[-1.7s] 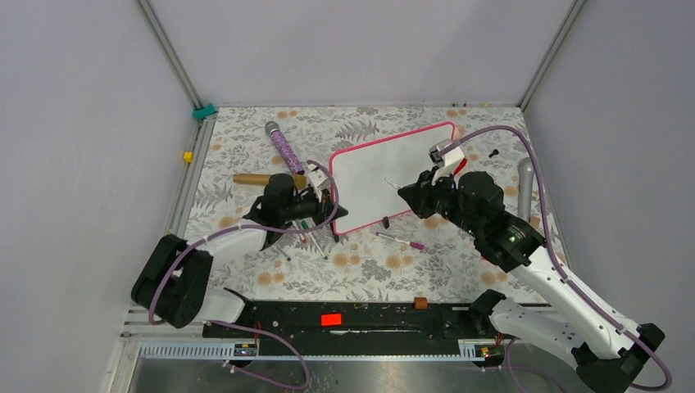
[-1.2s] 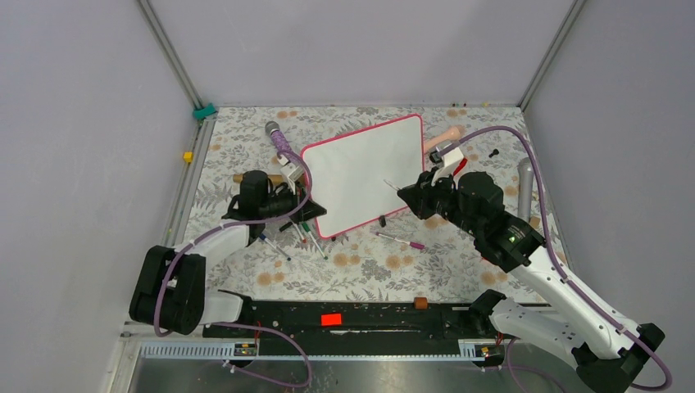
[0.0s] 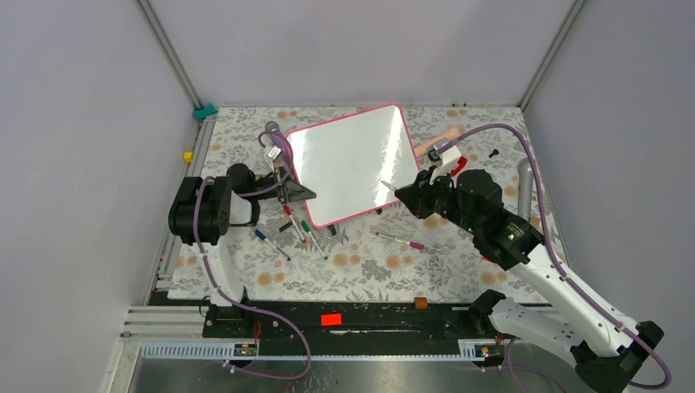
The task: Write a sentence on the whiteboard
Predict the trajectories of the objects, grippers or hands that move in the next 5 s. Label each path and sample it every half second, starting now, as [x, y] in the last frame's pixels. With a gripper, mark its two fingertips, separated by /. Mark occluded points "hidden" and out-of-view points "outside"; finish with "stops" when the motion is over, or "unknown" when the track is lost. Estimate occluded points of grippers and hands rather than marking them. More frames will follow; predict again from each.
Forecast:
pink-framed whiteboard: [353, 165] [357, 128] [355, 118] [345, 150] [342, 150] [340, 144] [335, 139] [342, 139] [342, 161] [343, 161] [338, 153]
white marker with black tip: [400, 192] [404, 182] [407, 176] hidden hidden [392, 250] stops
marker with magenta cap: [400, 240] [404, 248] [407, 253] stops
robot's left gripper: [316, 193]/[316, 193] [325, 201]/[325, 201] [303, 138]/[303, 139] [302, 169]/[302, 169] [296, 157]/[296, 157] [296, 158]/[296, 158] [295, 156]/[295, 157] [305, 170]/[307, 170] [316, 188]/[318, 189] [316, 193]/[318, 193] [312, 178]/[313, 178]
robot's right gripper: [397, 191]/[398, 190] [397, 190]/[399, 189] [419, 144]/[420, 143] [428, 174]/[430, 174] [381, 216]/[384, 217] [400, 164]/[419, 172] [388, 122]/[400, 127] [390, 108]/[392, 108] [385, 125]/[388, 124] [365, 147]/[365, 147] [359, 143]/[374, 134]

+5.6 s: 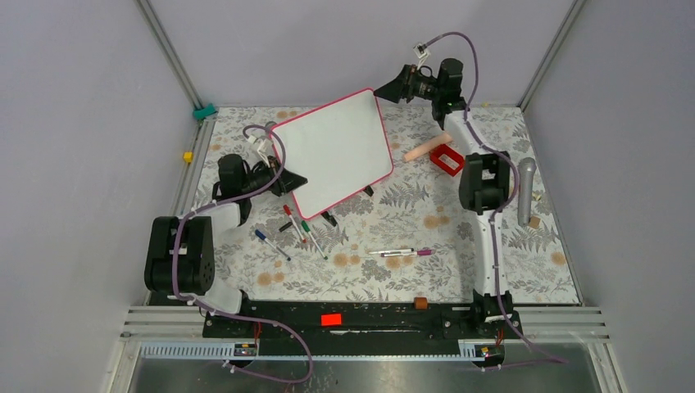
pink-framed whiteboard: [332, 154] [333, 154] [335, 155] [332, 151] [327, 147] [328, 153] [331, 163] [363, 142] [397, 119] [430, 95] [442, 108]
robot's left gripper: [305, 177]/[305, 178] [303, 172]/[304, 172] [298, 174]/[299, 174] [295, 172]/[300, 172] [288, 172]/[297, 173] [287, 174]/[296, 174] [294, 189]/[302, 188] [302, 165]/[308, 167] [304, 141]/[315, 147] [288, 129]/[295, 143] [271, 130]/[289, 152]
robot's right gripper: [373, 93]/[380, 91] [359, 120]/[359, 121] [366, 130]/[365, 130] [363, 119]/[363, 119] [356, 117]/[356, 117] [353, 117]/[353, 117] [357, 133]/[357, 133] [379, 119]/[379, 119] [397, 114]/[398, 114] [465, 88]/[465, 88] [480, 99]/[481, 99]

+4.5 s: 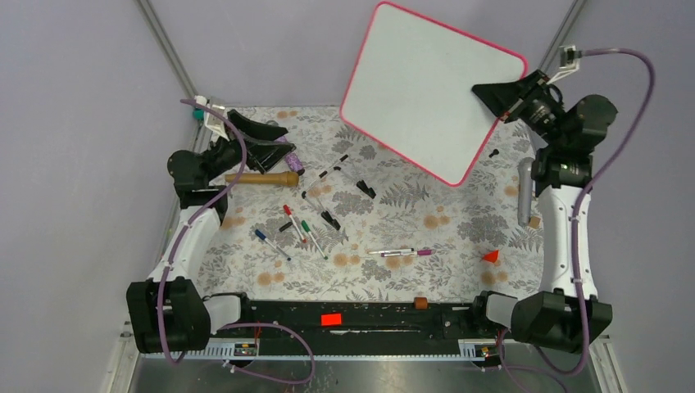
pink-framed whiteboard: [433, 93] [443, 109] [441, 118] [441, 118] [441, 118] [455, 129] [476, 131] [471, 128] [434, 125] [380, 126] [366, 135]
wire easel stand with black feet: [339, 191] [339, 191] [339, 191] [339, 191] [340, 178] [363, 196] [366, 205] stops
robot's left gripper: [287, 129]/[294, 143] [272, 136]/[289, 156] [292, 174]/[312, 172] [302, 176]/[324, 175] [325, 176]/[329, 177] [350, 184]/[351, 186] [355, 189]/[355, 193] [351, 158]/[359, 183] [317, 144]/[341, 166] [296, 145]/[319, 152] [313, 148]/[328, 154]
robot's right gripper: [472, 86]/[472, 86] [480, 99]/[481, 100] [478, 106]/[479, 107] [478, 107]/[478, 107] [477, 107]/[478, 107] [486, 116]/[486, 116] [502, 117]/[502, 117] [506, 112]/[507, 112] [459, 105]/[460, 105] [424, 99]/[424, 99] [408, 109]/[407, 109]

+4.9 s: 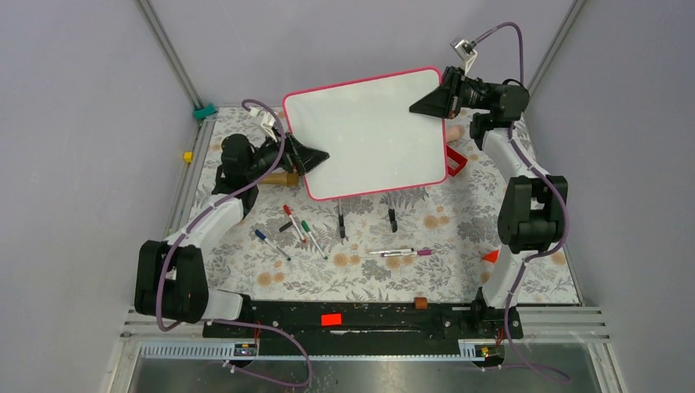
pink-framed whiteboard: [367, 134] [360, 144] [362, 159] [363, 168] [368, 173] stops
robot's left gripper: [311, 147]/[327, 152] [321, 159]/[328, 162] [325, 174]/[327, 175] [323, 178]/[327, 181] [328, 176]/[340, 191] [310, 170]/[330, 185] [285, 163]/[311, 174] [280, 190]/[302, 192] [259, 213]/[280, 204] [235, 218]/[261, 207] [223, 243]/[244, 221]
robot's right gripper: [409, 108]/[408, 108] [397, 118]/[397, 118] [397, 135]/[397, 135] [397, 147]/[397, 147] [395, 144]/[398, 139] [400, 134]/[411, 129] [423, 127]/[443, 128] [437, 168]/[457, 175] [433, 203]/[452, 212] stops

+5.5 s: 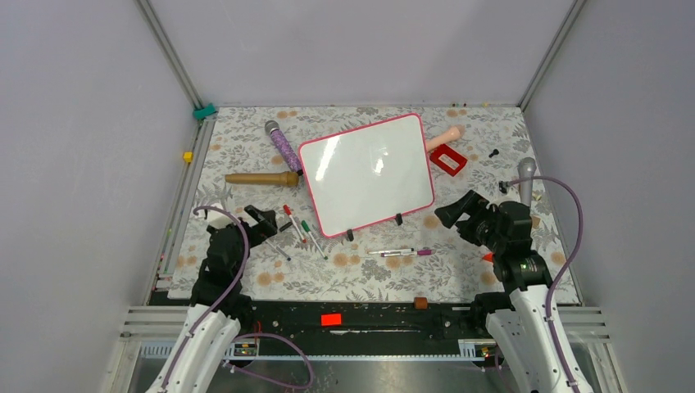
white marker with black tip: [391, 252] [391, 252] [391, 252] [391, 252] [391, 252] [391, 252] [391, 252] [391, 251] [392, 249] [391, 236] [380, 216]
robot's left gripper: [246, 223]/[272, 211] [267, 218]/[292, 215] [275, 216]/[298, 217] [275, 216]/[299, 217] [276, 217]/[299, 217] [276, 217]/[299, 217] [276, 217]/[299, 217] [276, 217]/[299, 217] [276, 217]/[299, 218] [276, 217]/[299, 218] [312, 219]/[324, 228]
robot's right gripper: [436, 210]/[456, 222] [454, 219]/[476, 241] [441, 223]/[464, 239] [413, 242]/[438, 249] [399, 241]/[426, 246] [393, 236]/[413, 247] [387, 229]/[398, 241] [390, 235]/[400, 247] [392, 241]/[399, 251] [401, 241]/[401, 241] [380, 211]/[380, 211]

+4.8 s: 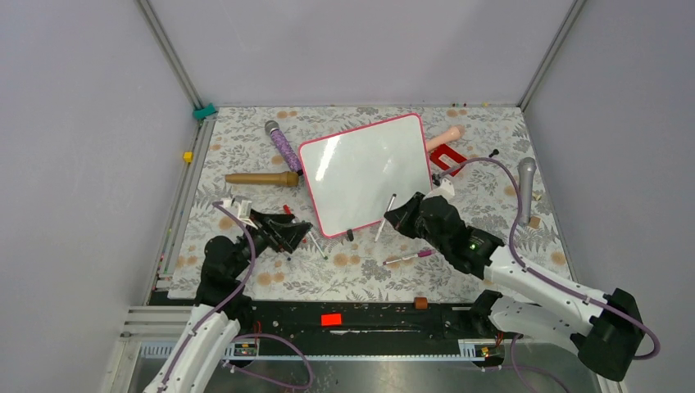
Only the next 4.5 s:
white marker with black tip: [386, 217] [369, 214] [362, 214] [371, 226] [379, 245] [380, 263] [379, 267] hidden hidden hidden
robot's left gripper: [294, 215]/[310, 222] [353, 225]/[357, 232] [364, 231]/[365, 233] [365, 235]/[366, 236] [372, 269]/[372, 271] [375, 273]/[375, 274] [378, 274]/[378, 275] [378, 274]/[378, 275] [367, 249]/[372, 268] [317, 225]/[341, 238]
robot's right gripper: [388, 214]/[388, 214] [365, 212]/[365, 212] [361, 214]/[361, 214] [363, 223]/[380, 215] [383, 250]/[399, 241] [378, 264]/[385, 260] [377, 265]/[379, 264] [376, 269]/[380, 267] [382, 262]/[383, 261] [409, 240]/[411, 240]

